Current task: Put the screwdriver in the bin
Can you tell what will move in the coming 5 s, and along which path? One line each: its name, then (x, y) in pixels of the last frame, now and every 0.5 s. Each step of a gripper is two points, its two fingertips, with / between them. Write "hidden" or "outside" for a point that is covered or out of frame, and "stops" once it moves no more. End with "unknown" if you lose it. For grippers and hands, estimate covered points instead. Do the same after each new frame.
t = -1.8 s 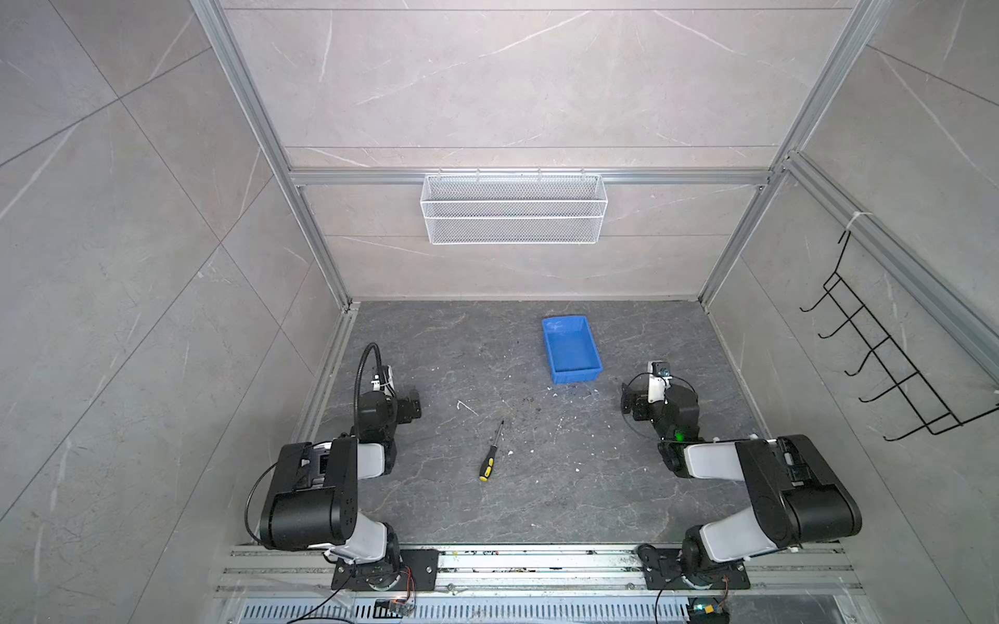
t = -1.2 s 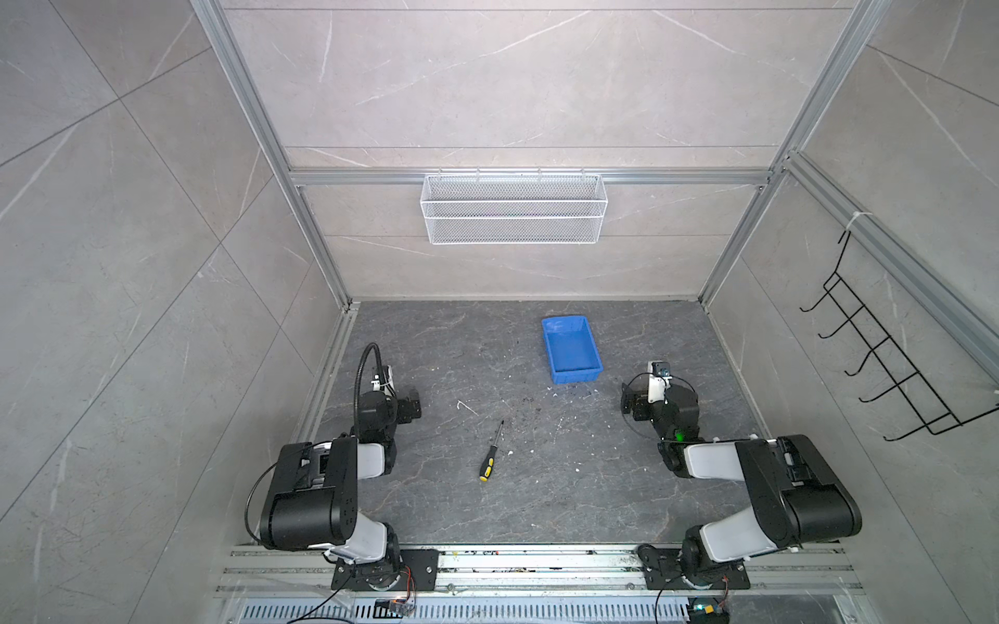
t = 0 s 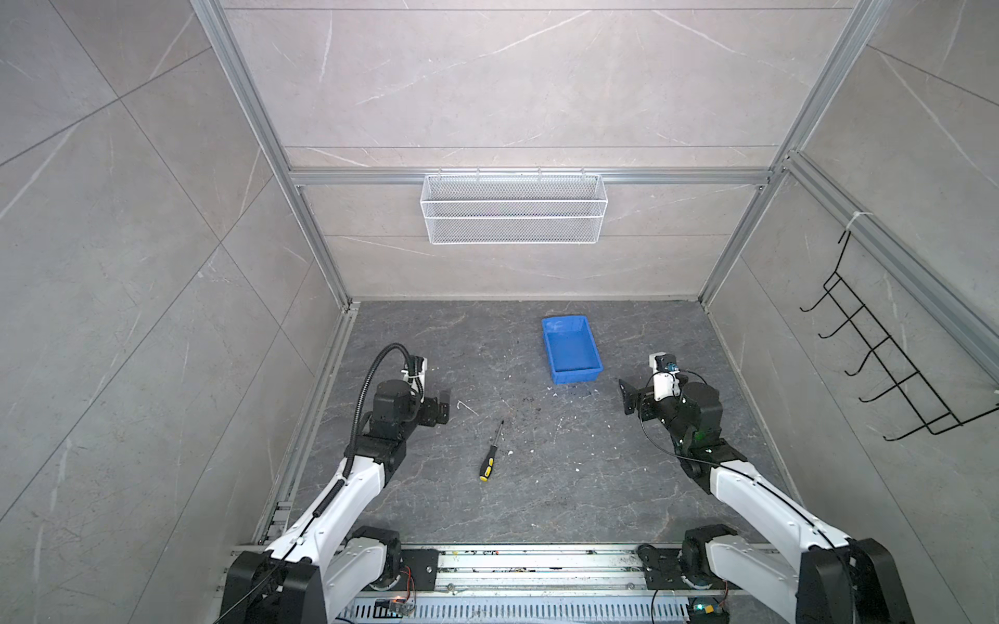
black and yellow screwdriver: (490, 454) (490, 454) (490, 454) (490, 454) (490, 454) hidden (495, 412) (508, 390) (537, 367) (550, 361) (563, 355)
left gripper: (446, 420)/(450, 402) (476, 443)/(479, 421) (504, 466)/(478, 462) (499, 474)/(473, 466) (493, 473)/(479, 469) (489, 470)/(480, 467) (490, 450)/(482, 446) (507, 414)/(499, 409) (539, 388)/(531, 384) (551, 384)/(543, 379) (563, 379)/(555, 375)
right gripper: (627, 412)/(618, 381) (604, 440)/(578, 412) (595, 474)/(559, 454) (595, 479)/(557, 460) (595, 477)/(557, 458) (594, 473)/(556, 452) (592, 465)/(556, 441) (592, 442)/(560, 413) (596, 406)/(573, 373) (590, 393)/(571, 362) (585, 380)/(569, 352)

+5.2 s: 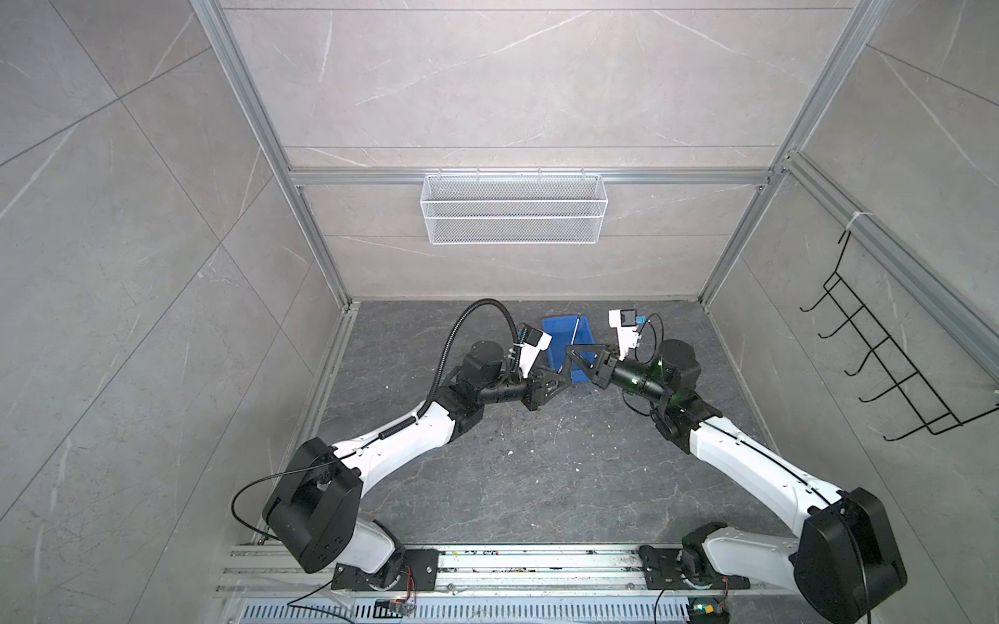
left gripper: (568, 378)/(560, 373) (572, 385)/(561, 373) (570, 395)/(559, 378) (558, 408)/(550, 390) (548, 418)/(543, 400) (547, 419)/(542, 401) (541, 415)/(539, 397) (489, 405)/(491, 388) (451, 412)/(453, 397) (430, 417)/(430, 403) (422, 416)/(422, 403)
right gripper: (582, 374)/(568, 348) (578, 369)/(569, 353) (576, 363)/(569, 355) (575, 359)/(567, 353) (573, 356)/(564, 351) (568, 356)/(558, 352) (570, 356)/(557, 341) (594, 362)/(587, 340) (628, 391)/(626, 365) (634, 394)/(632, 369) (630, 406)/(628, 381)

